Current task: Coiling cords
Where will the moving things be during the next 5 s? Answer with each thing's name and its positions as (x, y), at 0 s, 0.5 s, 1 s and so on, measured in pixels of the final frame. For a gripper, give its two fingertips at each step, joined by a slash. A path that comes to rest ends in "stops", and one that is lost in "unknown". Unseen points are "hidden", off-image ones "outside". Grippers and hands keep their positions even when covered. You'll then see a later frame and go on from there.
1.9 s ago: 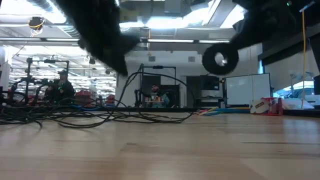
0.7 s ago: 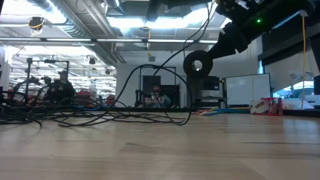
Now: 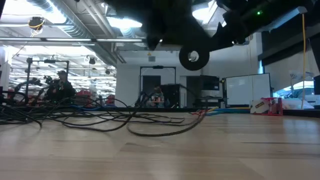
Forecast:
black spool: (194, 57) (196, 57) (197, 55) (198, 35) (198, 34) (201, 37) (206, 57) (188, 42) (188, 24) (206, 28) (206, 43)
black cord: (112, 116) (114, 116) (114, 116) (122, 114) (122, 114) (117, 114) (118, 114) (118, 114) (117, 112) (113, 112) (108, 112)
robot's left gripper: (210, 50)/(210, 50) (187, 80)/(188, 80) (165, 70)/(172, 68) (195, 81)/(206, 75) (205, 82)/(215, 80) (192, 82)/(192, 82) (193, 34)/(194, 34) (212, 39)/(212, 38) (201, 62)/(201, 62) (186, 79)/(186, 79) (188, 34)/(188, 34)
robot's right gripper: (200, 52)/(200, 52) (202, 52)/(202, 52) (202, 50)/(202, 50) (204, 34)/(204, 34) (204, 33)/(204, 33) (205, 36)/(205, 36) (209, 54)/(209, 54) (193, 38)/(193, 38) (195, 14)/(195, 14) (211, 22)/(211, 22) (213, 49)/(213, 49)

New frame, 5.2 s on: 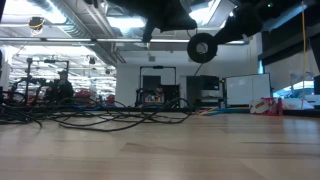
black spool: (202, 48) (197, 40) (192, 32) (187, 29) (183, 30) (183, 25) (187, 24) (195, 29) (202, 34) (200, 31) (190, 24)
black cord: (106, 111) (105, 111) (104, 110) (102, 108) (103, 108) (103, 110) (102, 111) (101, 111) (100, 111) stops
robot's left gripper: (197, 24)/(197, 24) (203, 23)/(203, 23) (197, 10)/(198, 10) (191, 2)/(191, 2) (206, 14)/(206, 14) (198, 41)/(198, 41) (189, 62)/(189, 62) (169, 71)/(169, 71) (166, 53)/(166, 53) (181, 24)/(181, 24) (202, 26)/(202, 26)
robot's right gripper: (206, 47)/(206, 47) (200, 38)/(200, 38) (198, 31)/(198, 31) (192, 28)/(192, 28) (188, 32)/(188, 32) (191, 19)/(191, 19) (192, 12)/(192, 12) (202, 24)/(202, 24) (208, 35)/(208, 35) (204, 47)/(204, 47) (189, 33)/(189, 33)

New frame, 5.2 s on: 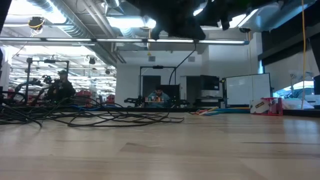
black spool: (186, 21) (187, 15) (189, 17) (189, 17) (189, 17) (189, 17) (189, 17) (188, 17) (188, 17) (186, 12) (183, 4)
robot's left gripper: (204, 39)/(204, 39) (185, 63)/(185, 63) (181, 67)/(181, 67) (183, 65)/(186, 65) (183, 63)/(186, 64) (181, 62)/(183, 63) (181, 62)/(182, 63) (181, 59)/(183, 60) (181, 54)/(182, 54) (183, 63)/(183, 63) (172, 74)/(172, 74)
robot's right gripper: (189, 24)/(189, 24) (193, 16)/(193, 16) (194, 18)/(194, 18) (194, 19)/(194, 19) (194, 20)/(195, 20) (194, 20)/(194, 20) (194, 20)/(194, 20) (194, 19)/(194, 20) (194, 19)/(194, 19) (193, 14)/(193, 14) (190, 2)/(190, 2)

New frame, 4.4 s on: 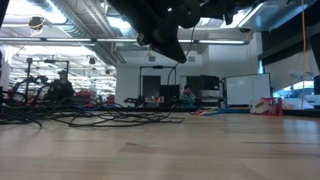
black spool: (186, 13) (183, 6) (190, 19) (200, 31) (204, 46) (190, 47) (183, 30) (186, 24) (190, 21) (193, 17) (197, 22)
robot's left gripper: (184, 62)/(184, 62) (171, 73)/(171, 73) (158, 74)/(158, 74) (150, 44)/(150, 44) (153, 29)/(153, 29) (190, 9)/(190, 9) (199, 41)/(199, 41) (189, 53)/(189, 53) (177, 53)/(177, 53) (171, 52)/(171, 52) (172, 43)/(172, 43)
robot's right gripper: (193, 15)/(193, 15) (191, 7)/(191, 7) (195, 19)/(195, 19) (205, 36)/(205, 36) (209, 46)/(209, 46) (194, 45)/(194, 45) (187, 29)/(187, 29) (194, 14)/(194, 14) (202, 23)/(202, 23) (200, 14)/(200, 14) (205, 18)/(205, 18)

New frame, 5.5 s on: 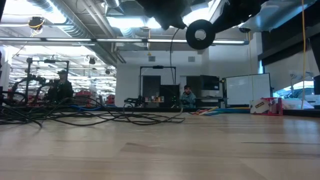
black spool: (201, 35) (198, 39) (198, 42) (198, 42) (198, 42) (198, 42) (199, 42) (200, 44) (203, 44) (205, 59) (201, 63)
robot's left gripper: (184, 24)/(184, 24) (186, 26)/(186, 26) (177, 37)/(181, 38) (163, 53)/(166, 55) (168, 86)/(173, 86) (174, 107)/(182, 108) (178, 114)/(182, 115) (168, 99)/(168, 100) (153, 88)/(153, 88) (161, 54)/(161, 54) (173, 30)/(173, 30)
robot's right gripper: (206, 38)/(206, 38) (204, 42)/(204, 42) (204, 42)/(204, 42) (204, 42)/(204, 42) (204, 42)/(204, 42) (204, 42)/(204, 42) (205, 42)/(205, 42) (207, 45)/(207, 45) (208, 46)/(208, 46) (211, 59)/(211, 59) (209, 62)/(209, 62)

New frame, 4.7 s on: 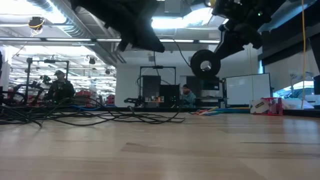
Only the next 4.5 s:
black spool: (206, 64) (198, 63) (183, 54) (174, 41) (174, 35) (175, 37) (175, 39) stops
robot's left gripper: (164, 50)/(164, 50) (176, 21)/(176, 21) (188, 18)/(188, 17) (198, 25)/(198, 24) (198, 27)/(198, 27) (180, 43)/(185, 39) (151, 61)/(156, 60) (127, 78)/(132, 78) (133, 59)/(137, 59) (126, 65)/(129, 65)
robot's right gripper: (211, 63)/(211, 63) (205, 62)/(205, 62) (190, 58)/(190, 58) (182, 48)/(182, 48) (180, 35)/(180, 35) (183, 39)/(183, 39) stops

